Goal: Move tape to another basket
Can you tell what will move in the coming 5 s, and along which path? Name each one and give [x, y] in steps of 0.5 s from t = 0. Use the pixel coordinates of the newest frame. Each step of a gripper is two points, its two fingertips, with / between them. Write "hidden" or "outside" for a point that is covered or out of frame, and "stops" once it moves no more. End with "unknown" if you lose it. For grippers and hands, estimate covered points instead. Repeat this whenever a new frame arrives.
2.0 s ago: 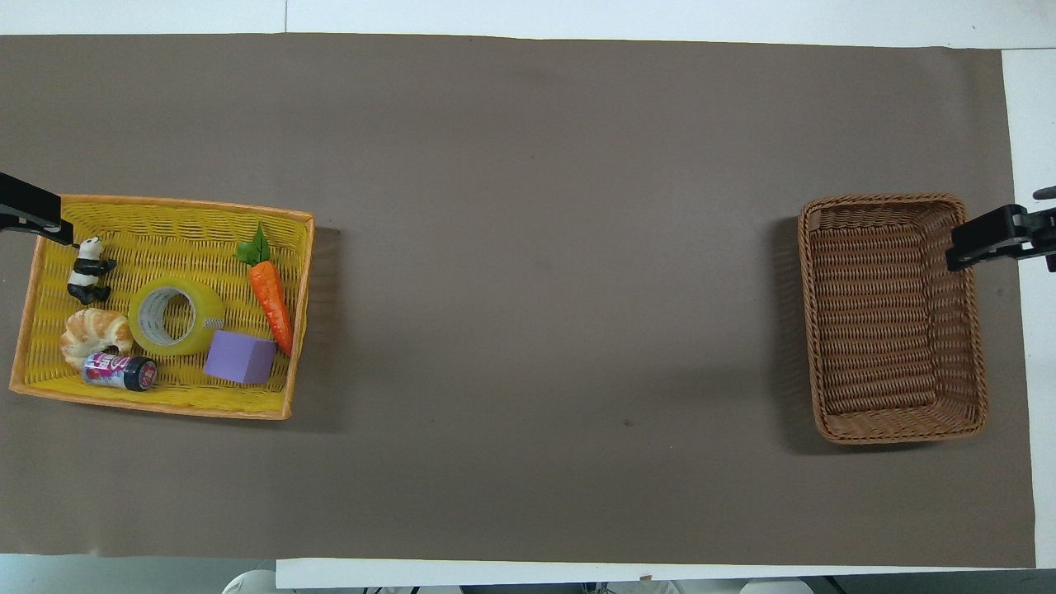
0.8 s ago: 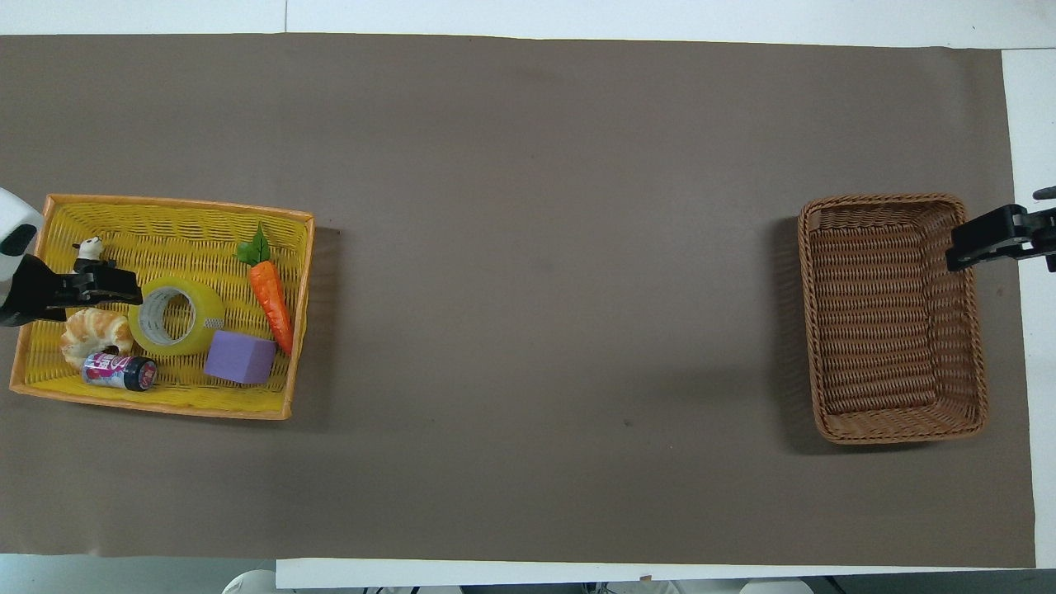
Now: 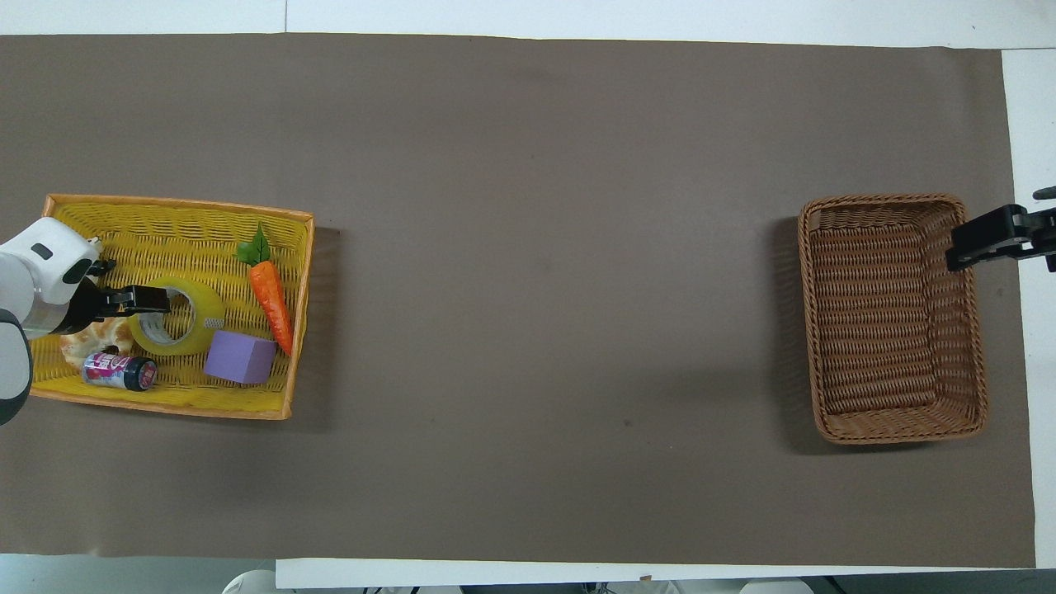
yellow tape roll: [177, 315] [177, 315] [177, 315] [181, 314] [197, 248] [381, 213] [538, 271] [511, 252] [505, 247] [493, 240] [493, 241]
robot's left gripper: [161, 304]/[99, 314] [165, 313]/[122, 319] [170, 331]/[132, 335] [169, 330]/[151, 331] [136, 273]/[121, 273] [377, 226]/[362, 230] [509, 278]/[492, 280] [486, 261]/[470, 264] [481, 258]/[466, 261] [470, 251]/[454, 254] [469, 251]/[454, 255]
robot's right gripper: [1048, 262]/[954, 260] [1048, 262]/[954, 260] [1048, 262]/[954, 260] [1048, 262]/[954, 260] [1048, 262]/[954, 260] [1048, 262]/[954, 260] [1033, 258]/[941, 261] [822, 248]/[771, 247] [626, 218]/[592, 199] [555, 219]/[527, 193] [542, 226]/[513, 205]

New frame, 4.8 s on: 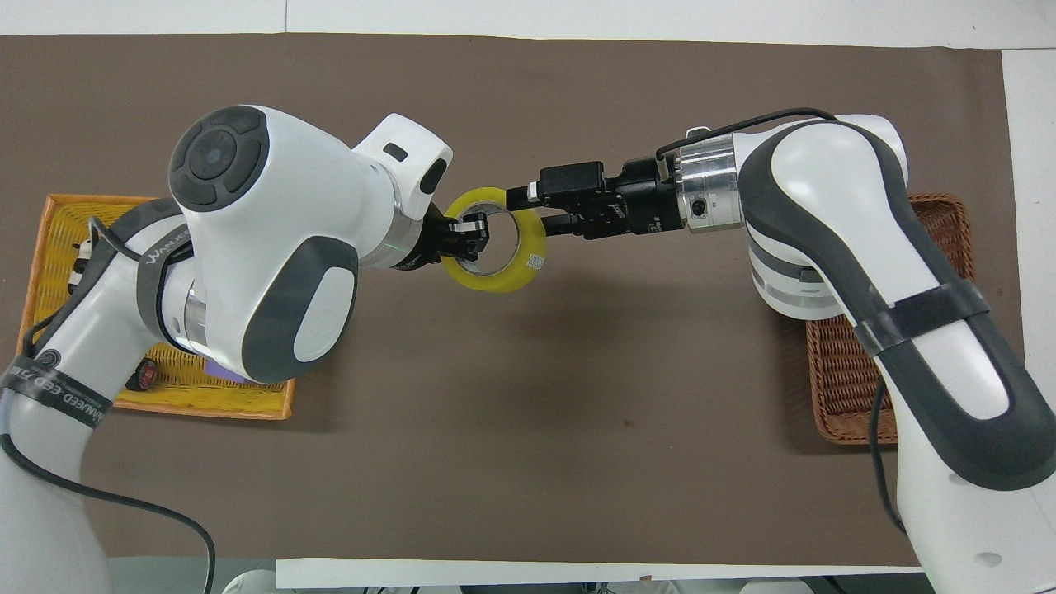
yellow tape roll: [493, 241] [493, 241] [493, 242] [493, 243] [531, 237] [759, 241] [896, 297] [877, 321] [889, 323] stops
robot's left gripper: [469, 251]/[454, 255] [469, 252]/[454, 255] [470, 252]/[454, 256] [426, 207]/[366, 227] [46, 204]/outside [25, 211]/outside [35, 225]/outside [57, 217]/outside [46, 234]/outside [51, 244]/outside [39, 246]/outside
robot's right gripper: [543, 226]/[513, 201] [537, 231]/[513, 218] [533, 232]/[515, 224] [531, 232]/[514, 224] [564, 229]/[547, 220] [789, 234]/[783, 224] [925, 290]/[921, 285] [903, 313]/[895, 313] [919, 311]/[901, 316] [982, 255]/[938, 279] [1025, 270]/[950, 282]

